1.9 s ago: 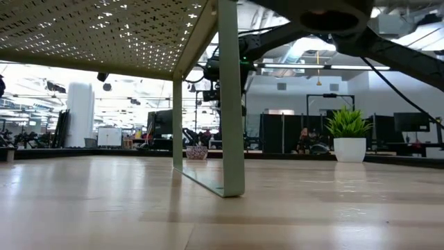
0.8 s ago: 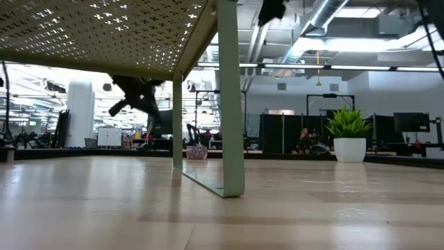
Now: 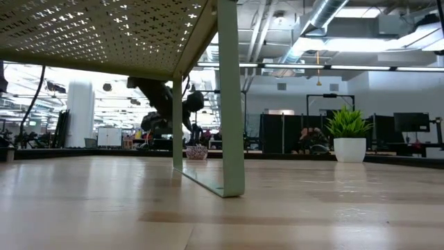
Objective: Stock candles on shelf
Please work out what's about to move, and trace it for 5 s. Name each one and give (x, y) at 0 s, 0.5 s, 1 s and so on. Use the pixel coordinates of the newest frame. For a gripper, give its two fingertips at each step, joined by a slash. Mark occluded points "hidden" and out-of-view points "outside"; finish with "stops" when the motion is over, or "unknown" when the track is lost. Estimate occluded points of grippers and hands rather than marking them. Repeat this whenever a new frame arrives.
left gripper: (194, 133)/(186, 138) (196, 144)/(185, 147) (195, 147)/(186, 149) (194, 149)/(187, 150) (194, 146)/(189, 148) (187, 130)/(182, 132) (167, 96)/(162, 98) (146, 62)/(142, 64) (125, 43)/(121, 44) (108, 38)/(103, 40) (97, 38)/(93, 40)

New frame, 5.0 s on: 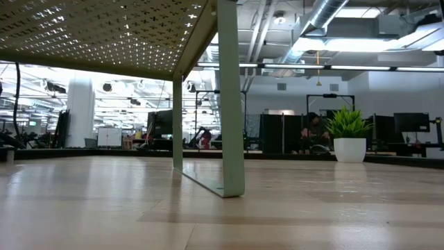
left gripper: (97, 38)/(93, 40) (96, 40)/(92, 41) (96, 40)/(92, 42) (96, 40)/(92, 42) (97, 40)/(90, 42) (98, 39)/(88, 41) (92, 34)/(81, 36) (76, 26)/(67, 28) (68, 23)/(60, 24) (62, 21)/(55, 22) (62, 21)/(55, 22)
right gripper: outside outside outside outside outside outside outside outside outside (329, 26)/(332, 28) (348, 18)/(350, 19)

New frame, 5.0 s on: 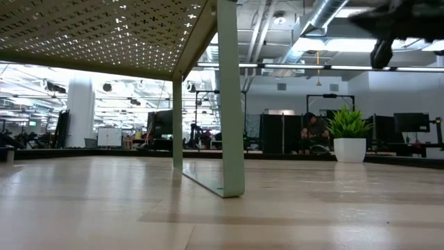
left gripper: (62, 21)/(55, 22) (62, 21)/(55, 22) (73, 24)/(68, 26) (101, 42)/(97, 43) (113, 49)/(110, 50) stops
right gripper: (348, 18)/(350, 19) (340, 34)/(341, 37) (361, 4)/(364, 6) (350, 39)/(351, 41) stops

